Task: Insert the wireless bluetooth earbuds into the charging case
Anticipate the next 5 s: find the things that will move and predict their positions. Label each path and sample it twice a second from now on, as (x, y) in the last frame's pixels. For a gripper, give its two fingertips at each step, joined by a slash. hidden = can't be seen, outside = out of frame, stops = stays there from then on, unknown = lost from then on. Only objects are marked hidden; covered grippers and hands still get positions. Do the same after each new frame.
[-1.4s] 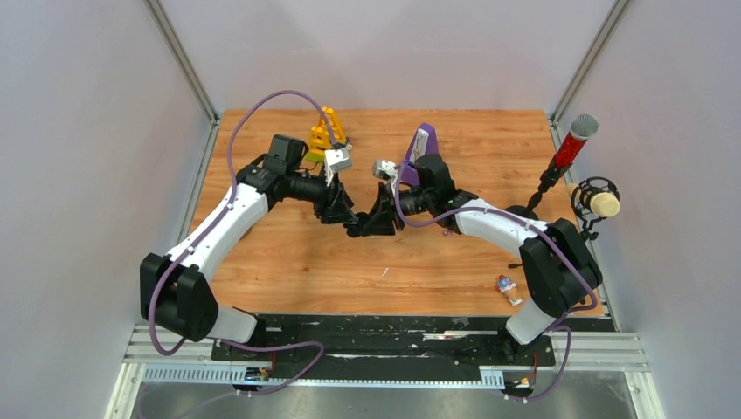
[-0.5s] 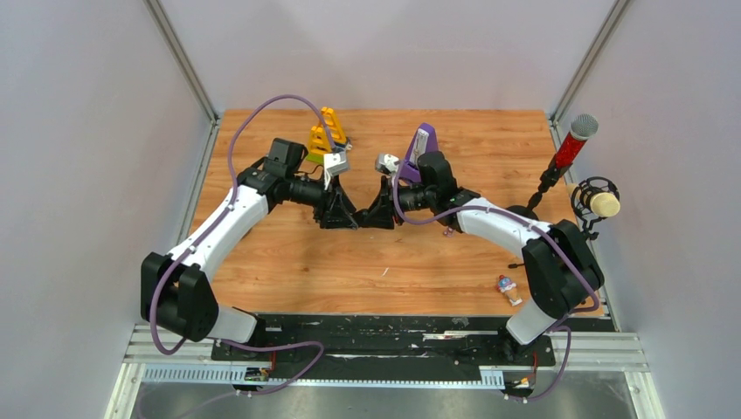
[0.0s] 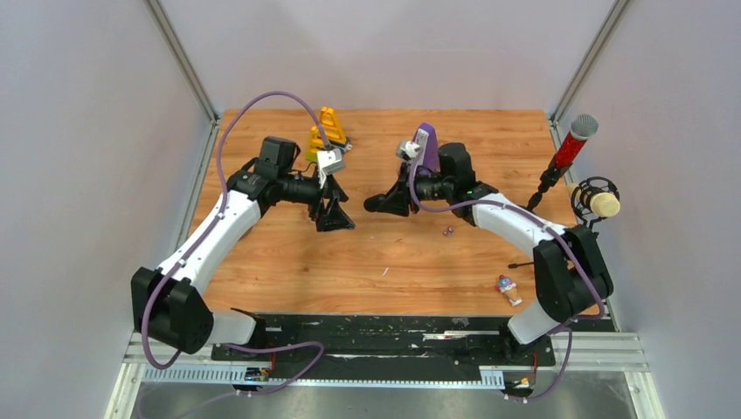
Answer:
black oval earbud case: (374, 204) (395, 205) (416, 207) (431, 207) stops
robot's left gripper: (348, 201)/(354, 225) (325, 185)/(340, 209) (300, 182)/(322, 205) (296, 188)/(318, 210) (297, 187)/(319, 209) (295, 189)/(318, 211) (276, 189)/(301, 210) (277, 190)/(300, 210) (267, 186)/(291, 205) (223, 211)/(250, 228) (226, 226)/(248, 241)
robot's right gripper: (378, 207)/(380, 202) (422, 193)/(426, 189) (426, 210)/(431, 210) (427, 208)/(433, 208) (426, 209)/(439, 211) (431, 203)/(449, 204) (432, 183)/(455, 174) (430, 196)/(452, 174) (427, 199)/(449, 177) (422, 205)/(443, 181) (422, 205)/(443, 181)

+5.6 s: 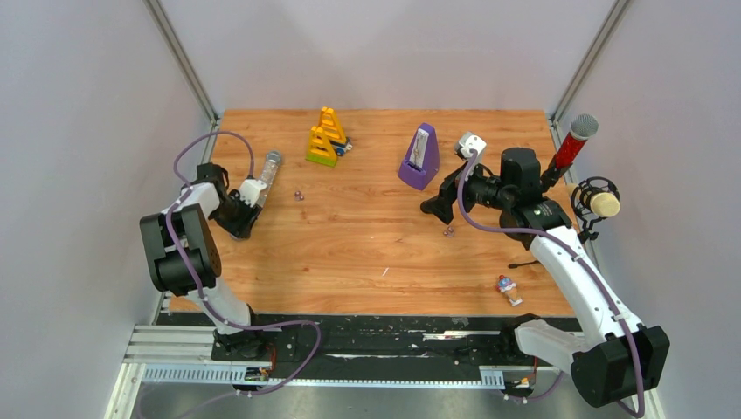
lavender charging case: hidden hidden hidden hidden hidden hidden (391, 212) (388, 222) stops
robot's left gripper: (237, 229)/(248, 237) (233, 215)/(245, 225) (335, 191)/(339, 208) (375, 202)/(379, 219) (373, 203)/(377, 220) (371, 196)/(378, 227) (373, 191)/(376, 211) (385, 202)/(384, 219) (387, 211)/(387, 227) (389, 219)/(388, 232) (389, 222)/(388, 228)
robot's right gripper: (422, 205)/(443, 180) (420, 207)/(438, 182) (397, 193)/(405, 180) (379, 203)/(387, 200) (371, 211)/(373, 210) (377, 211)/(379, 209) (395, 219)/(394, 211) (390, 230)/(389, 223) stops

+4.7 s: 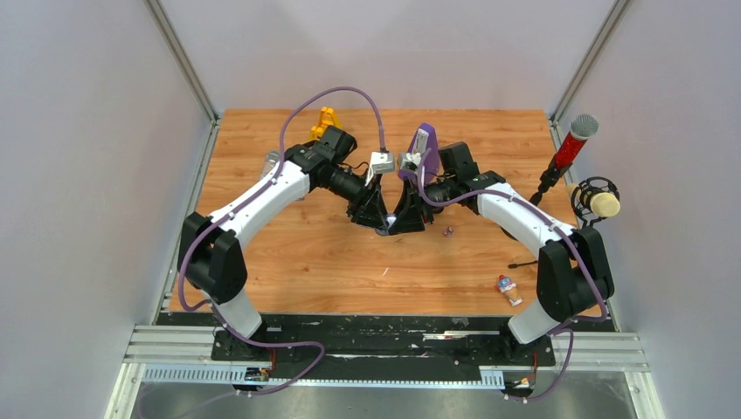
lavender charging case: (386, 226) (386, 227) (386, 224) (385, 218) (384, 214) (377, 206) (369, 197) (361, 188) (357, 184) stops
robot's left gripper: (389, 220)/(388, 231) (389, 223)/(389, 228) (388, 220)/(388, 226) (385, 213)/(386, 218) (384, 211)/(385, 216) (383, 207)/(383, 212) (368, 193)/(370, 196) (355, 183)/(357, 183) (350, 180)/(353, 179) stops
robot's right gripper: (389, 231)/(388, 224) (390, 232)/(388, 225) (396, 224)/(396, 208) (393, 223)/(393, 210) (392, 221)/(393, 210) (396, 217)/(400, 206) (395, 206)/(397, 199) (376, 196)/(379, 198) (367, 190)/(367, 193) (359, 189)/(360, 191) (356, 189)/(357, 191)

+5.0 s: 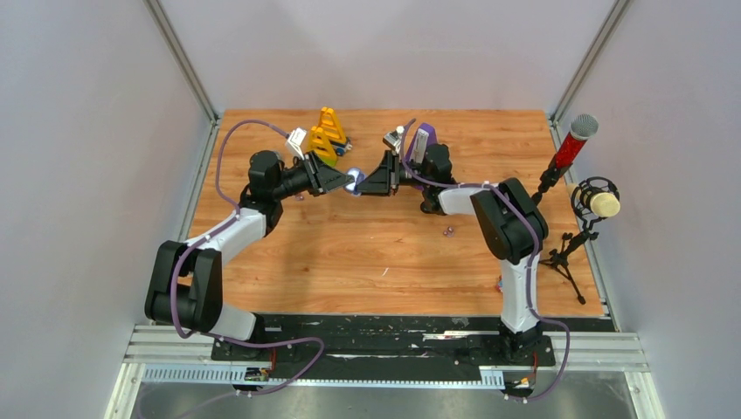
lavender charging case: (355, 182) (354, 182) (356, 180) (364, 219) (364, 264) (362, 271) stops
robot's left gripper: (349, 179)/(352, 178) (349, 178)/(352, 177) (323, 168)/(334, 163) (283, 151)/(301, 153) (257, 161)/(279, 163) (259, 167)/(279, 168) (271, 169)/(289, 175) (361, 177)/(363, 201) (380, 237)/(368, 258) (373, 253)/(364, 265) (372, 262)/(366, 270)
robot's right gripper: (356, 188)/(356, 190) (354, 189)/(354, 190) (356, 193)/(357, 193) (374, 221)/(376, 218) (374, 266)/(374, 262) (372, 270)/(374, 257) (378, 242)/(384, 218) (429, 231)/(446, 196) (439, 236)/(457, 201) stops

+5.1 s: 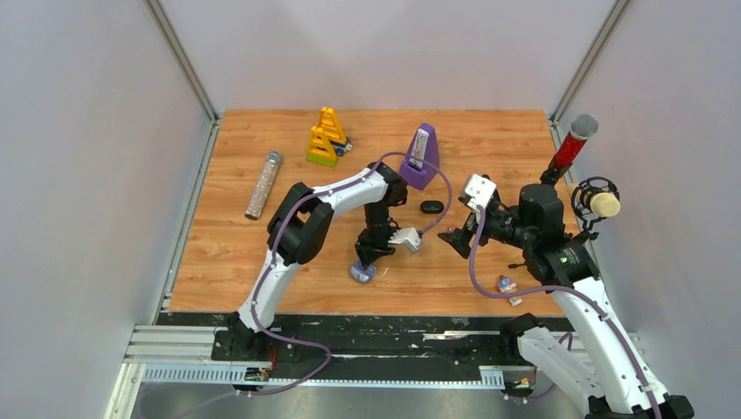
lavender charging case: (362, 272) (362, 272) (361, 262) (354, 229) (344, 198) (347, 199) stops
robot's left gripper: (372, 262)/(366, 271) (370, 266)/(368, 269) (370, 258)/(370, 259) (368, 207)/(369, 209) (341, 188)/(342, 189) (345, 187)/(345, 188) stops
robot's right gripper: (438, 235)/(456, 200) (438, 235)/(456, 200) (437, 235)/(456, 200) (443, 210)/(468, 179) (462, 203)/(491, 186) (461, 214)/(479, 212) (446, 222)/(467, 220) (441, 234)/(462, 217) (439, 235)/(455, 220) (443, 231)/(451, 224) (442, 235)/(458, 222)

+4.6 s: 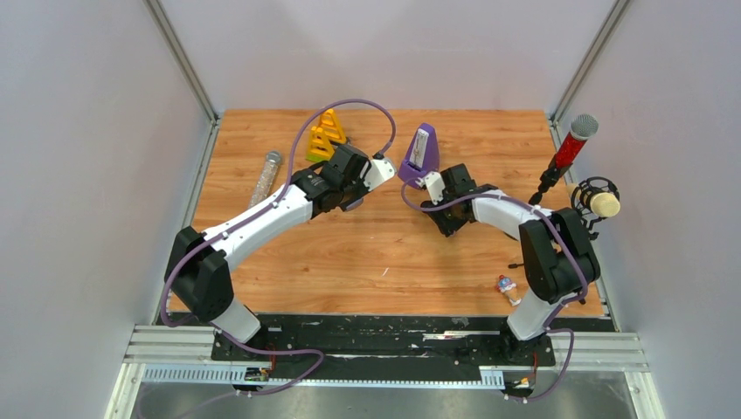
robot's right gripper: (442, 232)/(452, 223) (443, 237)/(457, 225) (444, 237)/(454, 229) (442, 234)/(447, 229) (432, 237)/(436, 232) (409, 256)/(418, 234) (423, 230)/(438, 220) (420, 246)/(429, 247) (413, 254)/(422, 256) (411, 245)/(418, 247) (413, 240)/(420, 241)

